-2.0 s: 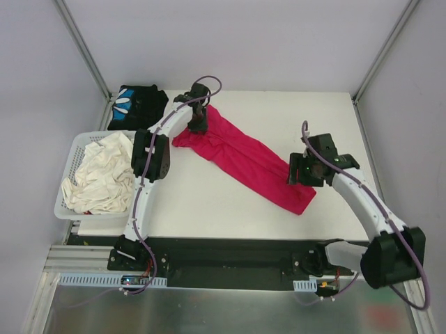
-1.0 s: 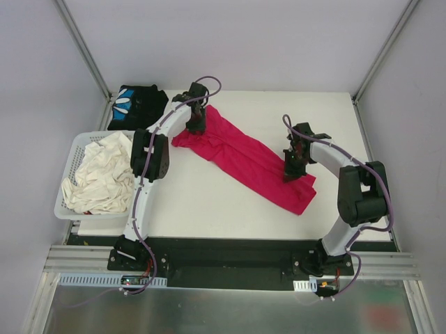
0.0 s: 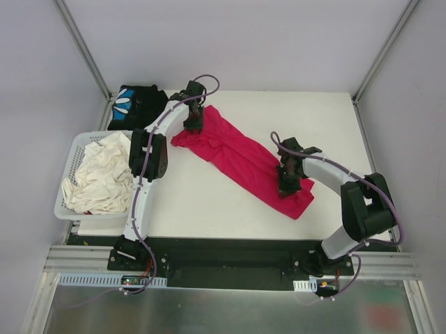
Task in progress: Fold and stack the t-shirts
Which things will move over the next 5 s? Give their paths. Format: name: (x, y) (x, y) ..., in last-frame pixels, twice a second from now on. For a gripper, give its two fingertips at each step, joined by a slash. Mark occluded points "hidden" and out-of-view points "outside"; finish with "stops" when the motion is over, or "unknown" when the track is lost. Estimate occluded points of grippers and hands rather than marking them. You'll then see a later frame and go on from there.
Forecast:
red t-shirt: (242, 161) (242, 161) (242, 161) (241, 162) (235, 170) (226, 176) (223, 177) (224, 178) (225, 179) (225, 179) (233, 177)
robot's left gripper: (192, 131)/(198, 131) (192, 129)/(197, 129) (192, 127)/(198, 127) (192, 127)/(197, 128) (193, 125)/(198, 125) (193, 125)/(198, 125) (189, 130)/(195, 131) (186, 143)/(193, 144) (193, 151)/(200, 151) stops
robot's right gripper: (281, 198)/(281, 198) (274, 197)/(277, 197) (293, 179)/(297, 180) (293, 187)/(293, 187) (273, 204)/(274, 204) (251, 219)/(251, 219) (249, 205)/(251, 204) (236, 134)/(241, 134) (238, 148)/(244, 149) (235, 147)/(237, 148) (238, 148)/(238, 148)

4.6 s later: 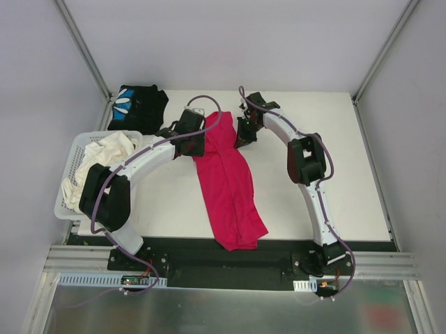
red t-shirt: (225, 179) (235, 176) (245, 173) (250, 173) stops
robot's left gripper: (195, 151)/(202, 152) (194, 151)/(201, 152) (194, 151)/(201, 152) (197, 144)/(203, 145) (204, 151)/(211, 152) (216, 157)/(223, 159) (230, 153)/(236, 155) (237, 149)/(243, 152) (240, 149)/(246, 151) (233, 147)/(239, 149) (224, 155)/(230, 157)
robot's right gripper: (236, 148)/(236, 148) (243, 147)/(243, 147) (268, 145)/(268, 145) (275, 145)/(279, 146) (268, 178)/(272, 179) (270, 196)/(275, 197) (259, 174)/(264, 175) (253, 157)/(258, 158) (257, 147)/(261, 149) (257, 151)/(261, 153) (264, 158)/(269, 160)

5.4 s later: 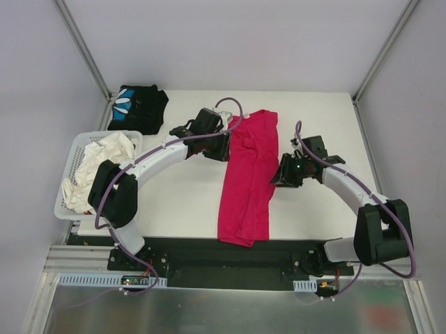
red t-shirt: (249, 176) (249, 176) (249, 176) (249, 176) (249, 176) (249, 176) (257, 176) (261, 177) stops
robot's left gripper: (223, 157)/(229, 158) (236, 157)/(241, 160) (237, 156)/(242, 160) (236, 156)/(241, 160) (236, 156)/(241, 160) (235, 157)/(240, 161) (234, 157)/(239, 160) (233, 156)/(238, 159) (237, 141)/(242, 143) (233, 144)/(239, 146) (236, 145)/(241, 146)
robot's right gripper: (271, 183)/(276, 185) (269, 201)/(275, 203) (270, 205)/(276, 207) (265, 204)/(271, 206) (262, 200)/(264, 201) (265, 201)/(265, 201) (278, 198)/(278, 198) (282, 196)/(285, 197) (283, 179)/(287, 180) (283, 169)/(288, 171) (284, 167)/(289, 169)

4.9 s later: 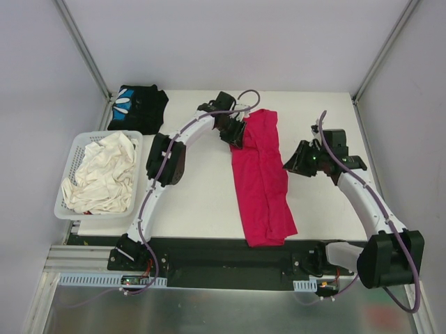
robot's left gripper: (237, 145)/(242, 147) (234, 139)/(239, 140) (230, 132)/(235, 132) (228, 143)/(233, 143) (235, 145)/(240, 147) (241, 163)/(246, 164) (242, 169)/(246, 170) (247, 164)/(251, 165) (240, 150)/(245, 150) (231, 146)/(236, 146) (233, 142)/(238, 142)
robot's right gripper: (284, 167)/(289, 169) (287, 162)/(292, 164) (289, 168)/(294, 170) (288, 171)/(293, 173) (285, 171)/(290, 173) (283, 170)/(288, 172) (282, 170)/(288, 172) (283, 170)/(288, 171) (286, 171)/(292, 173) (285, 170)/(290, 172) (273, 143)/(278, 146)

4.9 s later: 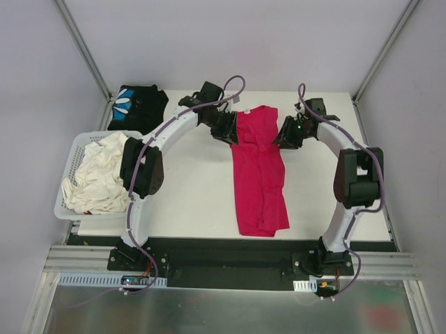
robot's left gripper: (233, 143)/(238, 143) (233, 150)/(238, 151) (232, 150)/(237, 151) (234, 149)/(238, 150) (232, 155)/(237, 156) (234, 163)/(239, 164) (241, 173)/(246, 176) (244, 180)/(248, 183) (248, 174)/(252, 178) stops
robot's right gripper: (274, 144)/(279, 147) (267, 133)/(272, 135) (263, 137)/(268, 140) (259, 134)/(263, 137) (259, 126)/(263, 130) (266, 131)/(270, 135) (275, 174)/(280, 177) (278, 187)/(283, 190) (271, 198)/(277, 201) (270, 205)/(275, 207) (269, 210)/(274, 212)

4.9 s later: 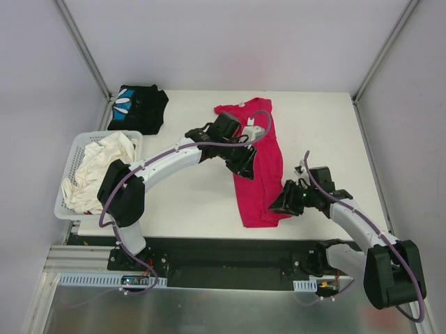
robot's right gripper: (269, 208)/(274, 211) (267, 208)/(272, 212) (266, 208)/(269, 210) (264, 207)/(269, 210) (265, 212)/(269, 215) (264, 214)/(266, 215) (269, 208)/(269, 208) (276, 206)/(277, 206) (274, 205)/(275, 206) (263, 211)/(264, 212) (254, 213)/(256, 214)

